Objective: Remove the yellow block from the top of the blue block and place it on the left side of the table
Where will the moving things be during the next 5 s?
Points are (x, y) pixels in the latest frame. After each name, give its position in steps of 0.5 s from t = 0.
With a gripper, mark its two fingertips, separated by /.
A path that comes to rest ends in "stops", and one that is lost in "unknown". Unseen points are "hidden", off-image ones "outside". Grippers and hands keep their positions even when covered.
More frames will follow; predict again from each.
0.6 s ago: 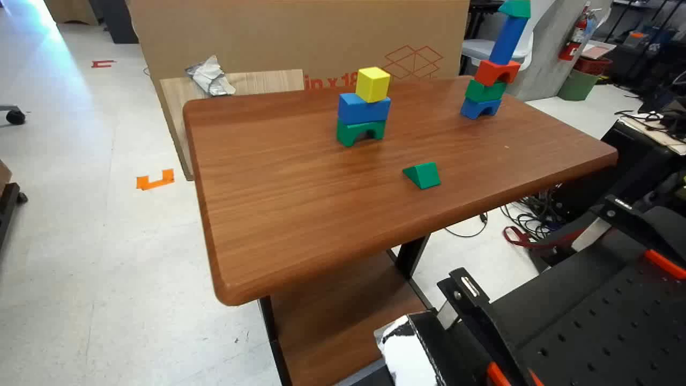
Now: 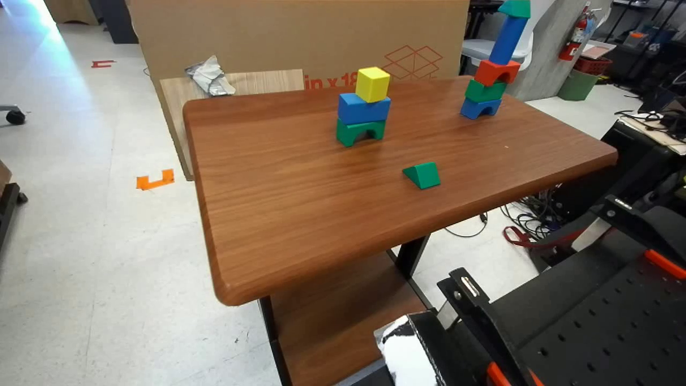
yellow cube block: (373, 85) (373, 85) (373, 85) (373, 85) (373, 85) (372, 84) (371, 83) (365, 81) (342, 89) (329, 134) (335, 154)
black robot gripper: outside outside (457, 6)/(523, 19) (417, 24)/(484, 34) (373, 49)/(440, 53) (358, 66)/(416, 65) (357, 76)/(397, 74) (352, 83)/(377, 80) (327, 92)/(356, 88) (309, 139)/(344, 129) (300, 159)/(353, 140)

